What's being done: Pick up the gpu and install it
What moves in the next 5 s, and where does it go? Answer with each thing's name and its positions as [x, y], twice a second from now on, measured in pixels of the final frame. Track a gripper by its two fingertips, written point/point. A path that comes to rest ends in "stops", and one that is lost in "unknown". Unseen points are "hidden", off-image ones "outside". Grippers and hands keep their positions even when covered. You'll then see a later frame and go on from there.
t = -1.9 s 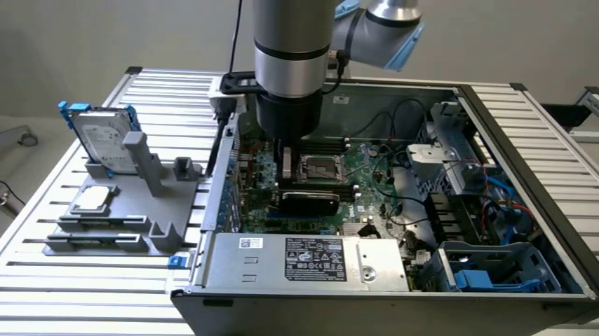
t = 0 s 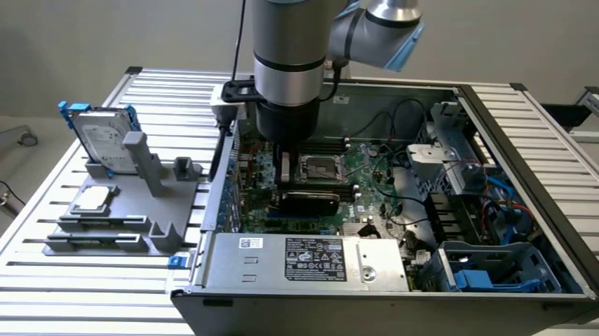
gripper: [284, 186]/[284, 187] [284, 187]/[284, 187] [284, 188]/[284, 188] [284, 188]/[284, 189] [284, 189]/[284, 189] [284, 187]/[284, 187] [283, 182]/[283, 182] [276, 182]/[276, 182] [269, 182]/[269, 182] [264, 182]/[264, 182] [259, 182]/[259, 183]

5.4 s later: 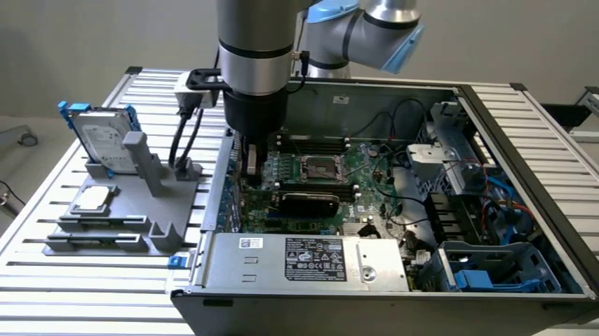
gripper: [255, 182]/[255, 183] [253, 181]/[253, 182] [252, 180]/[252, 180] [250, 180]/[250, 180] [246, 180]/[246, 180] stops

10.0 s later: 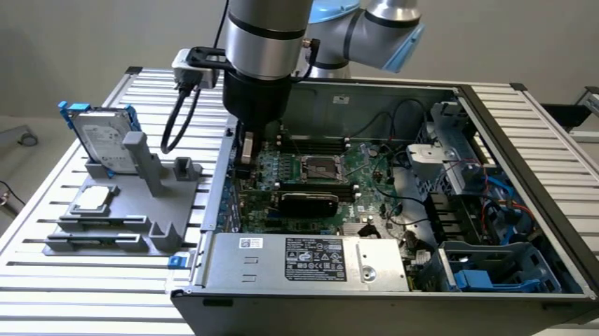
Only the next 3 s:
gripper: [244, 175]/[244, 176] [249, 175]/[249, 176] [254, 175]/[254, 175] [261, 175]/[261, 175] [269, 175]/[269, 175] [277, 175]/[277, 175] [285, 175]/[285, 175]

